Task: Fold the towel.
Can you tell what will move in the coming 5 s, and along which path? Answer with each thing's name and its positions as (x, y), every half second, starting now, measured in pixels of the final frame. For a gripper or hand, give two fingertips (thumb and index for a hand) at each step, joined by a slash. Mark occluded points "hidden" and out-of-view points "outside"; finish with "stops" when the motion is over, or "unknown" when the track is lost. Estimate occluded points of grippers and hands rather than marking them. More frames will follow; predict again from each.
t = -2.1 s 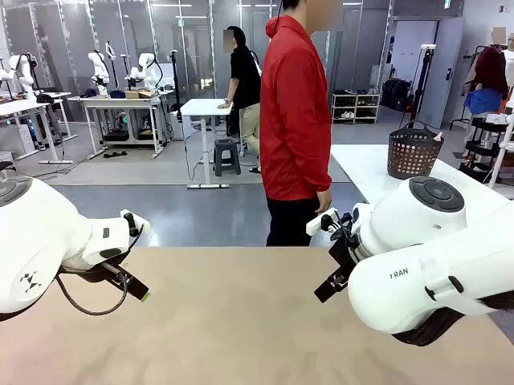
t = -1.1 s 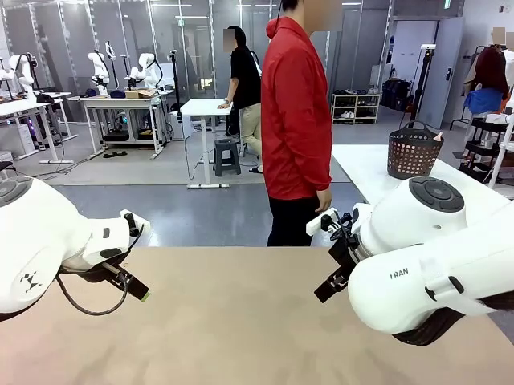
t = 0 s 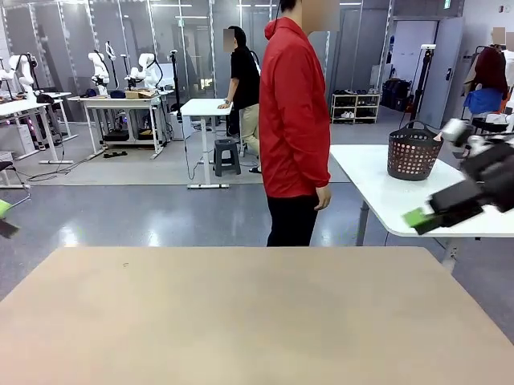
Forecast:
black perforated basket: (414, 153) (414, 153) (414, 153) (414, 153) (414, 154) (416, 158) (414, 176) (365, 215) (361, 237) (365, 244) (368, 245)
pink towel: (414, 157) (414, 157) (414, 157) (414, 157) (414, 158) (416, 161) (414, 178) (364, 216) (360, 239) (363, 246) (360, 212)
hand on the left: (328, 204)/(316, 209) (323, 201)/(312, 206) (310, 200)/(298, 204) (303, 202)/(292, 206) (289, 211)/(282, 217) (279, 223)/(273, 228) (257, 230)/(252, 235) (264, 223)/(260, 230) (291, 200)/(288, 209) (337, 211)/(333, 222) (356, 195)/(350, 212)
hand on the right: outside outside (318, 174)/(314, 183) (362, 143)/(362, 151) (398, 128)/(395, 140) (393, 138)/(390, 153) (398, 149)/(393, 165) (394, 185)/(400, 208) (398, 208)/(407, 220) (402, 217)/(411, 220) (399, 211)/(408, 218)
robot's left gripper: (5, 217)/(17, 235) outside outside stops
robot's right gripper: (416, 234)/(406, 224) (477, 263)/(498, 244) (500, 264)/outside stops

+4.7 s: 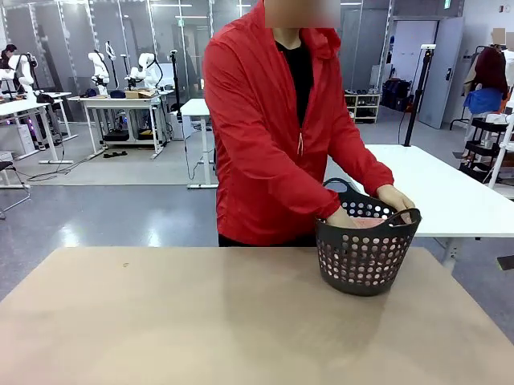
black perforated basket: (365, 244) (369, 246) (376, 246) (383, 246) (386, 244) stops
pink towel: (363, 247) (357, 189) (312, 222) (266, 255) (239, 274) (239, 270) (241, 260) (242, 254) (239, 244) (234, 233) (219, 226)
hand on the left: (359, 229)/(353, 240) (354, 172)/(349, 193) (309, 200)/(301, 221) (263, 227)/(254, 249) (240, 240)/(231, 259) (251, 223)/(245, 234) (259, 190)/(256, 201) (247, 195)/(248, 217) (209, 184)/(208, 203) (163, 169)/(160, 181) (125, 146)/(136, 157)
hand on the right: (404, 217)/(412, 219) (396, 208)/(405, 217) (398, 183)/(408, 192) (400, 158)/(410, 167) (357, 169)/(368, 177) (271, 218)/(278, 225) (273, 200)/(276, 209) (275, 172)/(269, 185) (293, 158)/(283, 171) (314, 148)/(302, 161) (303, 140)/(290, 156)

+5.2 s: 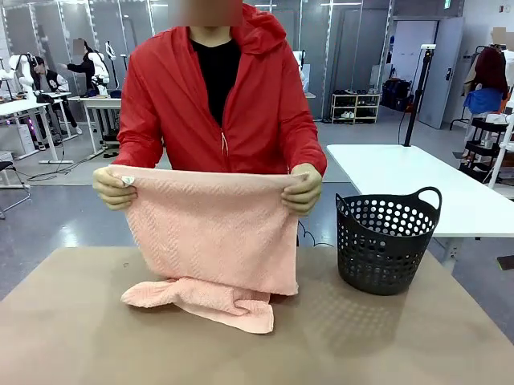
pink towel: (214, 243) (214, 238) (225, 231) (230, 229) (232, 228) (233, 228) (233, 227) stops
hand on the left: (120, 172)/(132, 185) (116, 163)/(128, 173) (120, 152)/(132, 162) (125, 150)/(134, 160) (128, 148)/(137, 158) (128, 147)/(137, 156) (128, 146)/(137, 155) (128, 144)/(137, 154) stops
hand on the right: (295, 171)/(285, 189) (302, 162)/(296, 180) (323, 153)/(316, 168) (333, 151)/(324, 164) (337, 149)/(328, 163) (341, 148)/(332, 163) (343, 148)/(333, 160) (345, 147)/(335, 158) (346, 145)/(336, 156) (347, 144)/(338, 154) (347, 142)/(338, 152)
robot's left gripper: outside outside outside outside (45, 153)/(56, 107) (49, 159)/(60, 114) (60, 149)/(75, 102) (113, 134)/(125, 96) (154, 157)/(162, 126) (158, 171)/(165, 143) (166, 178)/(168, 166)
robot's right gripper: (500, 267)/outside (500, 267)/outside (506, 238)/outside (474, 176)/(504, 201) (392, 154)/(417, 192) (385, 152)/(408, 190) (372, 130)/(394, 170) (329, 107)/(342, 142) (309, 127)/(317, 156) (311, 145)/(317, 171) (312, 166)/(315, 181)

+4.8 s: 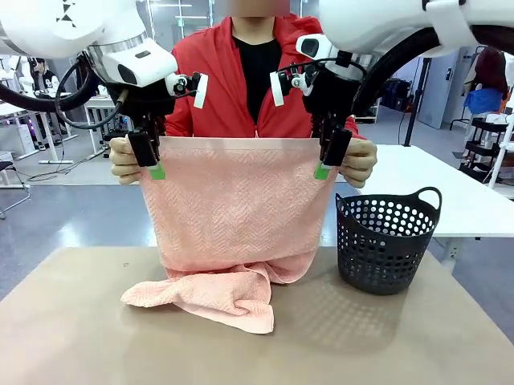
pink towel: (234, 224) (234, 223) (236, 224) (236, 225) (235, 226) (236, 227) (238, 221) (242, 208) (245, 241) stops
hand on the left: (131, 142)/(140, 152) (133, 141)/(141, 151) (133, 142)/(142, 152) (132, 145)/(141, 154) (140, 205)/(136, 225) (174, 244)/(167, 261) (195, 228)/(189, 240) (189, 143)/(183, 151) (191, 188)/(185, 205) (191, 197)/(185, 213) (193, 184)/(188, 199)
hand on the right: (347, 143)/(338, 153) (347, 141)/(338, 151) (346, 141)/(338, 149) (344, 142)/(337, 152) (322, 189)/(314, 207) (306, 228)/(300, 246) (303, 214)/(301, 230) (315, 130)/(321, 143) (318, 175)/(321, 192) (316, 191)/(320, 208) (316, 168)/(316, 184)
robot's left gripper: (160, 178)/(167, 152) (164, 181)/(168, 161) (166, 175)/(168, 169) stops
robot's right gripper: (312, 153)/(318, 179) (313, 172)/(314, 177) stops

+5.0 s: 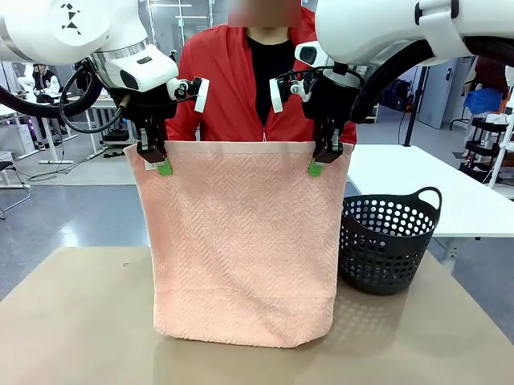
pink towel: (243, 241) (243, 230) (243, 219) (239, 213) (241, 214) (245, 212) (244, 212) (241, 214) (241, 217) stops
hand on the left: (193, 184)/(188, 199) (191, 166)/(185, 178) (189, 148)/(181, 158) (181, 136)/(173, 144) (181, 149)/(174, 159) (174, 153)/(169, 164) (149, 146)/(135, 160) (133, 146)/(113, 163) (135, 144)/(128, 156) (137, 141)/(141, 149) (141, 137)/(147, 145)
hand on the right: (316, 168)/(316, 184) (312, 149)/(314, 162) (308, 129)/(312, 140) (307, 143)/(312, 155) (305, 133)/(312, 142) (309, 121)/(304, 132) (328, 129)/(335, 147) (341, 139)/(371, 160) (342, 141)/(356, 155) (343, 142)/(343, 151) (343, 138)/(339, 148)
robot's left gripper: (168, 173)/(168, 172) (168, 173)/(168, 172) (168, 173)/(168, 172) (168, 173)/(168, 172) (168, 173)/(168, 172) (168, 173)/(168, 172) (168, 173)/(168, 172) (168, 173)/(168, 172) (168, 173)/(168, 172) (165, 179)/(170, 158) (163, 146)/(166, 120)
robot's right gripper: (313, 174)/(313, 174) (313, 174)/(313, 174) (313, 174)/(313, 174) (313, 174)/(313, 174) (313, 174)/(313, 174) (313, 174)/(313, 174) (313, 174)/(313, 174) (313, 174)/(313, 174) (313, 174)/(313, 174) (312, 161)/(315, 177) (321, 119)/(323, 142)

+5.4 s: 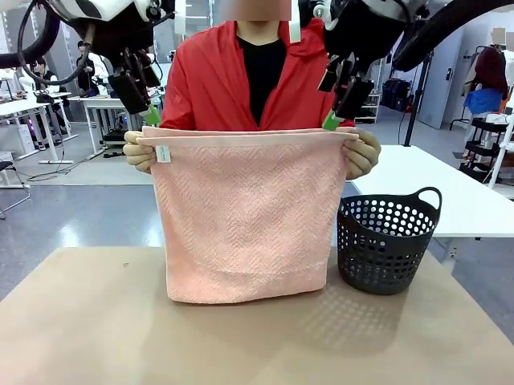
pink towel: (248, 213) (249, 213) (249, 213) (249, 213) (248, 214) (248, 215) (247, 213) (247, 205) (248, 196) (248, 194) (246, 185)
hand on the left: (143, 131)/(149, 140) (141, 130)/(148, 138) (139, 129)/(146, 136) (138, 128)/(144, 135) (138, 128)/(143, 135) (143, 144)/(150, 156) (160, 194)/(168, 210) (186, 259)/(188, 272) (187, 243)/(189, 256) (187, 226)/(190, 241) (181, 177)/(179, 192)
hand on the right: (341, 130)/(344, 143) (347, 128)/(345, 139) (352, 126)/(346, 136) (354, 125)/(346, 136) (354, 125)/(346, 136) (347, 145)/(337, 159) (330, 197)/(319, 214) (314, 251)/(310, 267) (316, 243)/(310, 258) (317, 225)/(306, 243) (321, 166)/(322, 181)
robot's left gripper: (155, 121)/(157, 86) (161, 132)/(163, 99) (174, 159)/(178, 129) (175, 165)/(176, 157) stops
robot's right gripper: (323, 94)/(326, 128) (321, 106)/(324, 139) (319, 125)/(322, 154) (319, 152)/(319, 157) stops

